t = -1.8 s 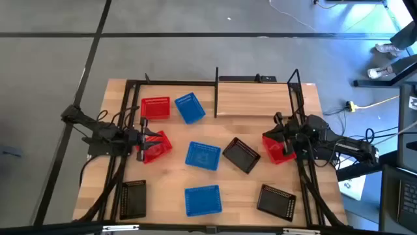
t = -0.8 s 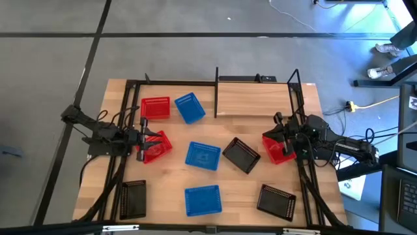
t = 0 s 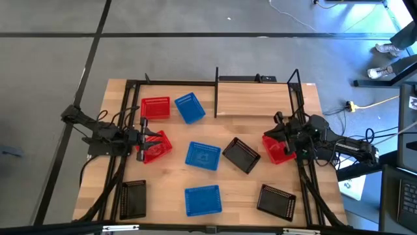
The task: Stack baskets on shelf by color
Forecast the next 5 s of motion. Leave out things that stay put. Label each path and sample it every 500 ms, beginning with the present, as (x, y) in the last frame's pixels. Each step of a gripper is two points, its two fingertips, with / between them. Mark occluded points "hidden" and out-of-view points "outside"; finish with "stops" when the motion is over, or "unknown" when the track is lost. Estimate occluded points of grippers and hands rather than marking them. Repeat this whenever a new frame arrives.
red plastic basket: (279, 148) (279, 148) (279, 148) (279, 148) (279, 148) (279, 148) (279, 148) (277, 131) (275, 115) (274, 106) (275, 101)
robot's right gripper: (264, 134)/(264, 134) (267, 130)/(267, 130) (265, 121)/(265, 121) (272, 134)/(272, 134) (268, 140)/(271, 138) (265, 143)/(269, 141) (264, 145)/(267, 143) (265, 144)/(265, 144) (259, 118)/(259, 118) (267, 91)/(267, 91) (266, 92)/(266, 92)

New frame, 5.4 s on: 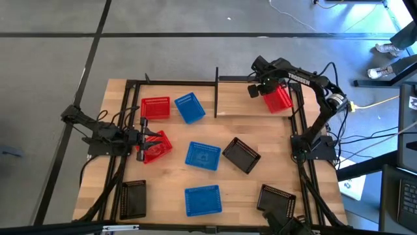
robot's left gripper: (163, 137)/(162, 142) (163, 137)/(162, 142) (163, 137)/(162, 142) (157, 126)/(157, 131) (163, 136)/(163, 141) (178, 154)/(177, 159) (191, 162)/(190, 167) (196, 163)/(195, 167) (195, 163)/(194, 168) (199, 165)/(199, 169) (198, 169)/(198, 169)
robot's right gripper: (263, 94)/(265, 94) (267, 87)/(270, 86) (253, 96)/(254, 94) (250, 114)/(251, 110) (250, 120)/(249, 116) (254, 125)/(253, 121) (259, 133)/(258, 129) (263, 135)/(261, 130) stops

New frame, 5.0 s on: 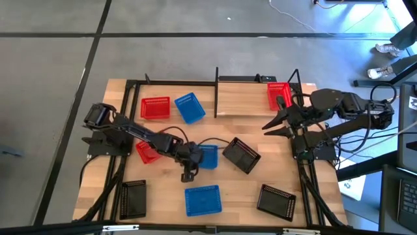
blue plastic basket: (201, 156) (208, 133) (212, 113) (212, 108) (213, 108) (213, 108) (213, 109) (219, 106) (231, 98) (243, 91) (251, 92)
robot's left gripper: (198, 169)/(198, 169) (203, 141)/(203, 141) (203, 118)/(203, 118) (203, 118)/(203, 118) (203, 118)/(203, 118) (205, 118)/(205, 118) (205, 118)/(205, 118) (210, 116)/(209, 119) (211, 123)/(211, 126) (206, 114)/(206, 117) (206, 114)/(206, 117)
robot's right gripper: (264, 134)/(263, 130) (264, 125)/(264, 120) (252, 120)/(252, 116) (229, 107)/(231, 103) (227, 102)/(229, 98) (226, 101)/(228, 97) (224, 101)/(224, 101) (224, 101)/(224, 101) (233, 95)/(233, 95) (260, 94)/(260, 94) (264, 97)/(264, 97)

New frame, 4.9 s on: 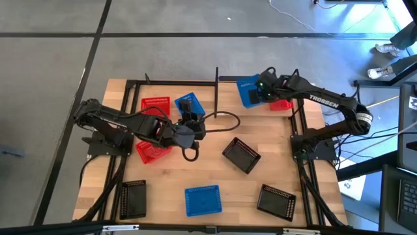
black plastic basket: (241, 155) (241, 155) (241, 155) (241, 155) (241, 155) (241, 155) (241, 155) (241, 155) (241, 155) (239, 148) (234, 117)
robot's left gripper: (206, 114)/(206, 117) (206, 111)/(206, 115) (207, 111)/(207, 115) (201, 110)/(202, 114) (181, 116)/(183, 119) (180, 119)/(182, 122) (180, 119)/(182, 122) (180, 119)/(182, 122) (181, 121)/(182, 124) stops
robot's right gripper: (263, 96)/(263, 96) (263, 101)/(264, 101) (263, 102)/(265, 102) (257, 96)/(260, 96) (253, 107)/(254, 104) (259, 137)/(260, 135) (251, 142)/(252, 140) (244, 145)/(246, 143) (241, 145)/(243, 143) (239, 137)/(239, 137) (235, 104)/(235, 104)

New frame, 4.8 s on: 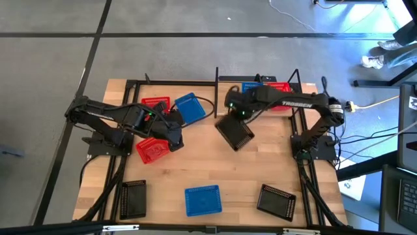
black plastic basket: (235, 132) (233, 95) (232, 88) (231, 90) (229, 94) stops
robot's left gripper: (181, 123)/(182, 126) (181, 123)/(182, 126) (181, 123)/(182, 126) (181, 126)/(182, 129) (181, 126)/(182, 129) (181, 126)/(182, 129) (176, 125)/(177, 128) (167, 135)/(169, 138) (170, 138)/(172, 140) (183, 129)/(185, 131) (185, 114)/(187, 116)
robot's right gripper: (236, 117)/(237, 117) (240, 86)/(240, 86) (243, 78)/(244, 78) (238, 85)/(238, 85) (236, 89)/(236, 89) (234, 88)/(236, 88) (238, 81)/(241, 81) (240, 82)/(243, 80) (252, 116)/(252, 113) (259, 129)/(257, 127) (262, 130)/(260, 127)

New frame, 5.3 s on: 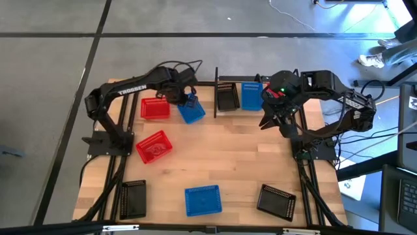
blue plastic basket: (190, 108) (190, 108) (190, 108) (190, 108) (190, 108) (190, 108) (191, 109) (192, 108) (193, 97) (195, 93) (204, 98)
robot's left gripper: (181, 104)/(183, 105) (185, 109)/(186, 111) (195, 119)/(194, 122) (193, 121)/(192, 123) (192, 119)/(192, 122) (191, 121)/(191, 123) (191, 122)/(191, 122) (186, 120)/(186, 120) (188, 113)/(188, 113) (189, 109)/(189, 109) (193, 111)/(193, 111)
robot's right gripper: (262, 130)/(260, 127) (261, 129)/(260, 127) (261, 129)/(259, 126) (259, 129)/(258, 126) (259, 128)/(258, 125) (259, 128)/(258, 125) (259, 128)/(257, 125) (259, 128)/(257, 125) (252, 115)/(251, 112) (233, 88)/(233, 84) (219, 91)/(219, 88)

